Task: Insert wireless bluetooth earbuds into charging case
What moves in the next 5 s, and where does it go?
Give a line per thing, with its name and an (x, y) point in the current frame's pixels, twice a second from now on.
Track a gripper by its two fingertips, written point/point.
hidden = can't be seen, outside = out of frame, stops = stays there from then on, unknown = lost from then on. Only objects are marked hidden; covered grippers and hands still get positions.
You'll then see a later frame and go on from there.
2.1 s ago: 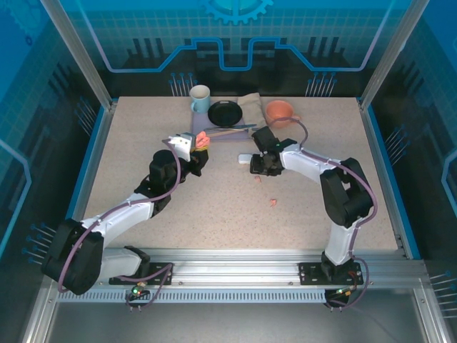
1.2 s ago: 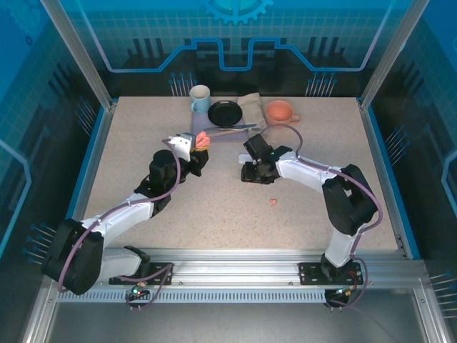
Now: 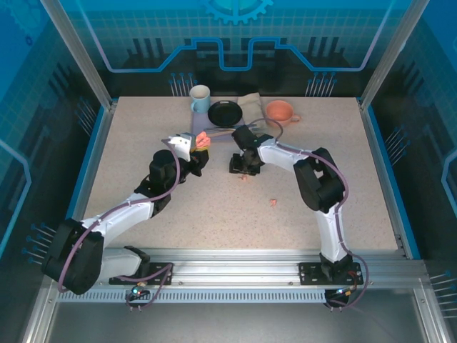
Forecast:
small pink earbud: (243, 177) (245, 179) (245, 179) hidden (245, 179) (246, 180) hidden (248, 182) (255, 199) (255, 199) hidden
robot's right gripper: (234, 170)/(244, 172) (233, 172)/(244, 174) (231, 172)/(242, 174) (244, 181)/(255, 183) (233, 168)/(243, 172) (242, 185)/(252, 188) (251, 180)/(262, 184) (235, 172)/(245, 175) (244, 195)/(254, 197) (253, 194)/(263, 196) (246, 195)/(255, 197)

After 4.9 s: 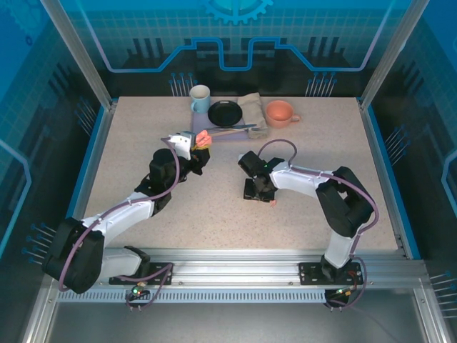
pink earbud charging case: (204, 139) (203, 139) (203, 140) (203, 141) (203, 141) (203, 141) (203, 142) (204, 142) (211, 145) (217, 148) (221, 150)
robot's left gripper: (203, 142)/(208, 144) (203, 142)/(207, 144) (202, 143)/(207, 145) (202, 144)/(207, 146) (202, 144)/(207, 146) (203, 144)/(207, 146) (203, 145)/(208, 147) (204, 145)/(208, 147) (211, 148)/(215, 150) (229, 159)/(233, 162) (220, 151)/(224, 154)
robot's right gripper: (250, 195)/(259, 197) (240, 189)/(248, 190) (246, 193)/(254, 192) (243, 197)/(251, 197) (244, 197)/(251, 197) (244, 197)/(251, 197) (245, 196)/(250, 196) (245, 194)/(248, 194) (251, 166)/(253, 167) (249, 161)/(250, 162) (248, 201)/(249, 202)

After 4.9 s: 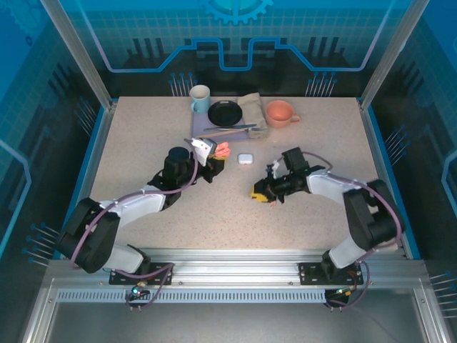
pink earbud charging case: (222, 151) (219, 149) (216, 147) (206, 142) (203, 143) (200, 142) (199, 143) (199, 143) (199, 143) (201, 144) (204, 146)
robot's left gripper: (221, 153)/(225, 156) (219, 151)/(223, 154) (218, 150)/(222, 153) (205, 144)/(210, 147) (202, 146)/(206, 149) (198, 145)/(203, 147) (198, 146)/(203, 148) (198, 146)/(203, 148) (199, 146)/(203, 148) (200, 146)/(204, 149) (206, 151)/(210, 153)
robot's right gripper: (251, 195)/(252, 196) (237, 199)/(241, 203) (241, 192)/(252, 193) (231, 199)/(240, 198) (229, 201)/(237, 200) (231, 206)/(240, 198) (232, 209)/(239, 202) (234, 203)/(240, 200) (233, 199)/(241, 200) (249, 192)/(261, 192) (272, 191)/(285, 194)

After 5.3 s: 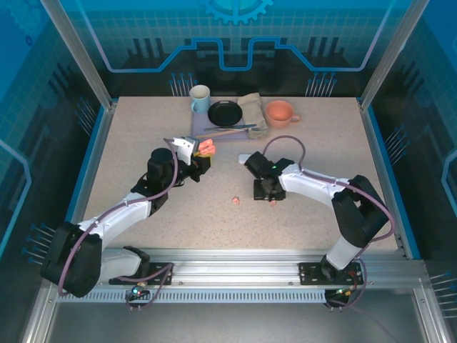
pink earbud charging case: (206, 148) (193, 141) stops
small pink earbud: (236, 200) (236, 200) (234, 201) (233, 201) hidden hidden hidden (241, 197) (241, 197) (241, 197) (245, 197)
robot's left gripper: (207, 151)/(211, 153) (193, 145)/(197, 147) stops
robot's right gripper: (260, 193)/(273, 194) (231, 192)/(238, 190) (236, 194)/(239, 193) (247, 196)/(249, 196) (232, 195)/(240, 192) (229, 204)/(238, 198) (238, 195)/(246, 191) (250, 192)/(259, 190) (230, 185)/(244, 183) (236, 192)/(250, 190) (245, 195)/(259, 193)

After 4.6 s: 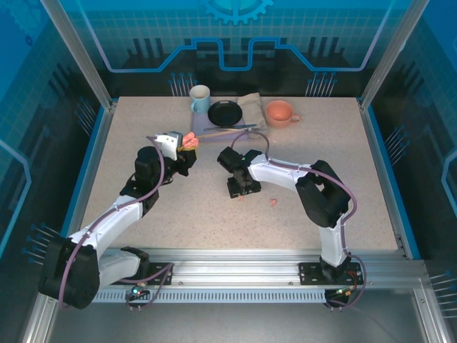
small pink earbud: (241, 197) (246, 197) (251, 197) hidden (255, 190) hidden hidden hidden hidden (252, 193) (253, 194)
robot's right gripper: (237, 192)/(250, 189) (250, 194)/(264, 192) (249, 190)/(262, 187) (246, 200)/(258, 194) (254, 188)/(266, 183) (254, 180)/(265, 178) (249, 192)/(260, 188) (246, 198)/(257, 195) (248, 192)/(263, 193) stops

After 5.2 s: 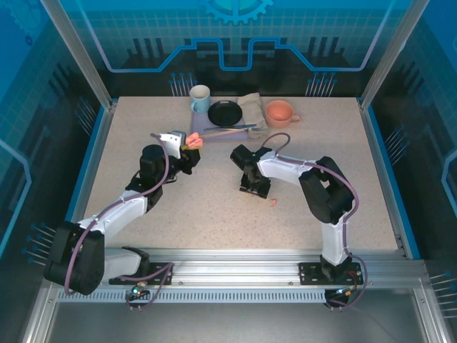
pink earbud charging case: (193, 141) (194, 141) (195, 142) (197, 142) (198, 143) (212, 149) (232, 151) (242, 146) (243, 139) stops
small pink earbud: (253, 194) (253, 194) (253, 194) hidden hidden hidden hidden hidden (238, 136) (238, 136) hidden
robot's left gripper: (194, 144)/(199, 146) (195, 145)/(199, 146) (195, 145)/(199, 146) (195, 145)/(199, 147) (198, 145)/(202, 147) (209, 151)/(212, 154) (237, 155)/(239, 159) (245, 145)/(247, 149) stops
robot's right gripper: (250, 190)/(261, 194) (251, 189)/(260, 193) (251, 189)/(259, 192) (253, 189)/(257, 191) (254, 183)/(258, 184) (256, 154)/(260, 155) (250, 130)/(254, 130) (247, 131)/(251, 131) (242, 132)/(245, 132) (241, 133)/(243, 133) (241, 136)/(244, 136)

